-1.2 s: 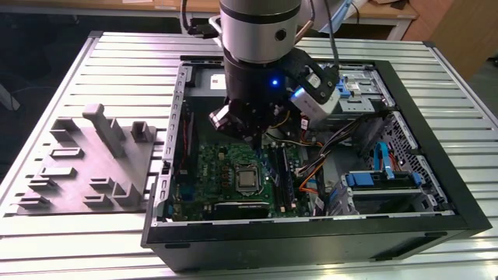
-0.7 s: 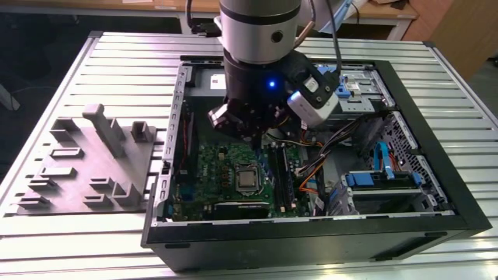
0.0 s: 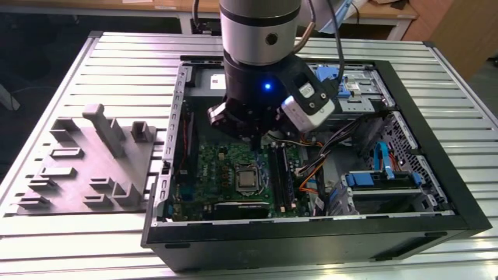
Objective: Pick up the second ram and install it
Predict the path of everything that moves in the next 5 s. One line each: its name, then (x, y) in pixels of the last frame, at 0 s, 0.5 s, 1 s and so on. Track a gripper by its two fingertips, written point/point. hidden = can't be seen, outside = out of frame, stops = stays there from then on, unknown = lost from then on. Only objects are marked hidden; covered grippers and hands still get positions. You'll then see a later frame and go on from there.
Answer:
RAM stick: (258, 160) (257, 161) (256, 161) (256, 161) (261, 161) (268, 161) (277, 162) stops
gripper: (256, 151)/(256, 152) (256, 152)/(255, 152) (256, 153)/(255, 153) (256, 153)/(255, 153) (257, 153)/(256, 153) (267, 152)/(267, 152) (275, 152)/(274, 152) stops

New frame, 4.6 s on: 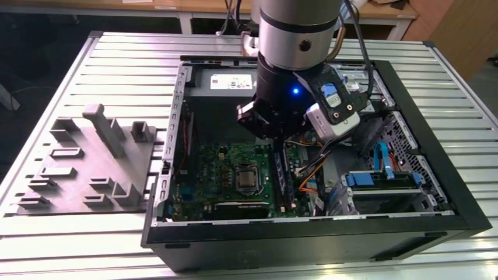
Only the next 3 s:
RAM stick: (280, 163) (280, 164) (283, 165) (284, 167) (284, 170) stops
gripper: (279, 153)/(278, 153) (279, 153)/(278, 153) (283, 153)/(282, 153) (284, 154)/(284, 154) (284, 157)/(283, 157) stops

